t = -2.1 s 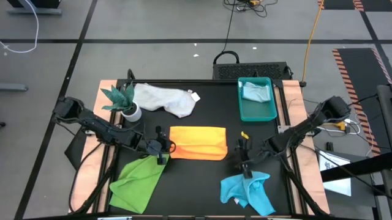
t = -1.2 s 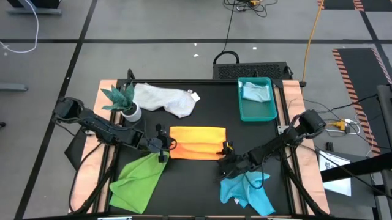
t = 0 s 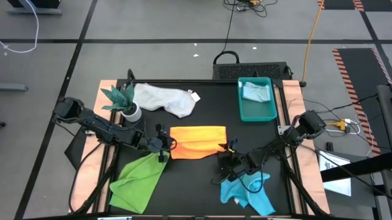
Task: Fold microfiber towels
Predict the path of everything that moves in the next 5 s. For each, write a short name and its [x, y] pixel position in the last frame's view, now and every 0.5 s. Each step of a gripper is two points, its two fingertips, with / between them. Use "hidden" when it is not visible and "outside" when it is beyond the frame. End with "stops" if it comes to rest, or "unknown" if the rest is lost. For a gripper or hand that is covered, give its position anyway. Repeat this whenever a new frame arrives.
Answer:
left gripper: [171, 149]/[170, 150] [171, 149]/[170, 150] [171, 149]/[170, 150] [171, 148]/[170, 150] [172, 148]/[171, 150] [173, 148]/[172, 150] [173, 148]/[172, 150] [174, 144]/[173, 146] [178, 129]/[176, 133] [176, 128]/[175, 137] [179, 124]/[177, 131]
right gripper: [218, 144]/[217, 153] [221, 145]/[221, 153] [223, 148]/[223, 155] [224, 148]/[224, 154] [224, 148]/[225, 154] [225, 149]/[225, 153] [224, 146]/[224, 150] [224, 140]/[223, 144] [225, 127]/[227, 130] [228, 128]/[230, 133] [229, 132]/[231, 135]

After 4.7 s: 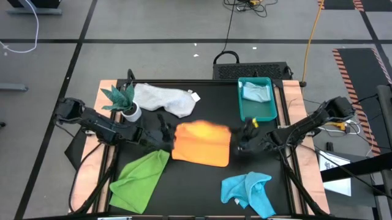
orange microfiber towel: [201, 144] [201, 141] [200, 144] [200, 147] [200, 150] [200, 151] [200, 151] [199, 152] [199, 152] [198, 152] [197, 147]
left gripper: [176, 128]/[175, 139] [181, 122]/[178, 126] [178, 135]/[176, 138] [176, 147]/[174, 150] [174, 156]/[173, 159] [176, 152]/[174, 156] [177, 147]/[176, 154] [177, 144]/[176, 151] [176, 143]/[176, 149] [176, 143]/[176, 147] [177, 149]/[175, 150]
right gripper: [230, 129]/[232, 134] [228, 134]/[230, 136] [227, 144]/[230, 146] [227, 154]/[229, 156] [226, 161]/[228, 163] [223, 153]/[224, 157] [220, 146]/[221, 151] [217, 138]/[217, 145] [214, 129]/[214, 138] [213, 128]/[213, 138] [216, 128]/[218, 136]

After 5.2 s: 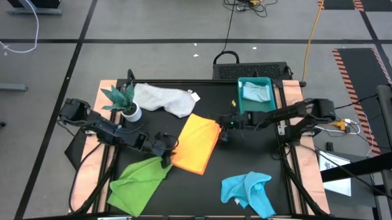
orange microfiber towel: [196, 144] [196, 144] [201, 140] [204, 139] [202, 145] [202, 146] [206, 154] [205, 152] stops
left gripper: [176, 152]/[175, 154] [183, 139]/[181, 141] [188, 147]/[187, 151] [193, 155]/[192, 160] [195, 152]/[194, 158] [194, 123]/[193, 129] [188, 128]/[187, 130] [188, 128]/[187, 131] [191, 131]/[190, 134] [197, 137]/[198, 142] [197, 136]/[199, 142]
right gripper: [216, 121]/[219, 126] [207, 139]/[206, 148] [210, 145]/[211, 154] [213, 151]/[215, 159] [217, 154]/[216, 162] [215, 157]/[216, 162] [220, 161]/[222, 168] [220, 139]/[221, 144] [217, 136]/[219, 141] [212, 161]/[215, 167] [212, 170]/[215, 178]

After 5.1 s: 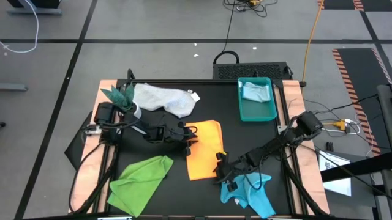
orange microfiber towel: [205, 150] [203, 147] [202, 145] [202, 144] [202, 143] [202, 143] [203, 144] [203, 144] [202, 150] [202, 159] [203, 156]
left gripper: [197, 136]/[198, 141] [196, 166]/[194, 171] [195, 164]/[192, 171] [194, 163]/[191, 171] [193, 163]/[190, 171] [193, 164]/[190, 169] [193, 163]/[190, 167] [192, 163]/[190, 166] [187, 173]/[186, 175] [185, 158]/[183, 161] [188, 145]/[186, 147]
right gripper: [213, 171]/[215, 180] [212, 167]/[213, 172] [210, 162]/[212, 167] [208, 158]/[210, 162] [207, 156]/[209, 159] [214, 162]/[216, 168] [218, 166]/[220, 171] [220, 166]/[222, 170] [219, 172]/[221, 175] [218, 161]/[220, 163] [218, 149]/[220, 151]

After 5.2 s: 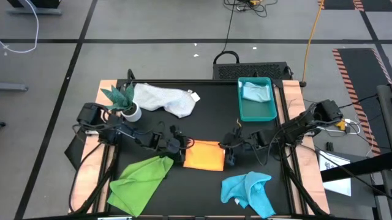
left gripper: [189, 139]/[187, 142] [190, 138]/[190, 144] [190, 137]/[194, 142] [194, 141]/[192, 145] [194, 147]/[193, 152] [194, 137]/[192, 143] [193, 127]/[191, 135] [193, 124]/[190, 133] [193, 133]/[188, 139] [193, 134]/[190, 140] [193, 134]/[192, 139]
right gripper: [219, 144]/[221, 147] [219, 142]/[222, 147] [223, 145]/[222, 152] [218, 154]/[219, 163] [215, 155]/[218, 156] [213, 160]/[217, 162] [212, 166]/[216, 167] [212, 170]/[216, 171] [213, 172]/[217, 174] [212, 164]/[216, 166] [211, 154]/[214, 156]

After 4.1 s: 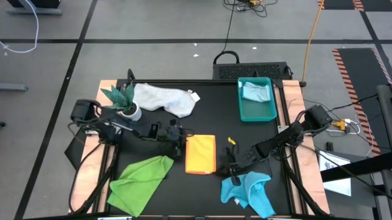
orange microfiber towel: [200, 154] [199, 154] [198, 153] [195, 150] [195, 148] [195, 148] [198, 151] [201, 154] [203, 157] stops
left gripper: [193, 134]/[188, 141] [193, 134]/[190, 140] [193, 134]/[192, 139] [192, 131]/[192, 136] [190, 142]/[190, 148] [188, 154]/[188, 159] [187, 155]/[186, 160] [186, 154]/[185, 158] [188, 156]/[186, 161] [194, 165]/[191, 171] [195, 172]/[192, 177]
right gripper: [213, 173]/[217, 174] [212, 162]/[216, 164] [211, 152]/[214, 154] [210, 149]/[213, 151] [208, 147]/[211, 150] [207, 138]/[208, 141] [210, 139]/[211, 145] [215, 144]/[216, 152] [219, 151]/[220, 160] [219, 156]/[220, 163] [217, 156]/[218, 164]

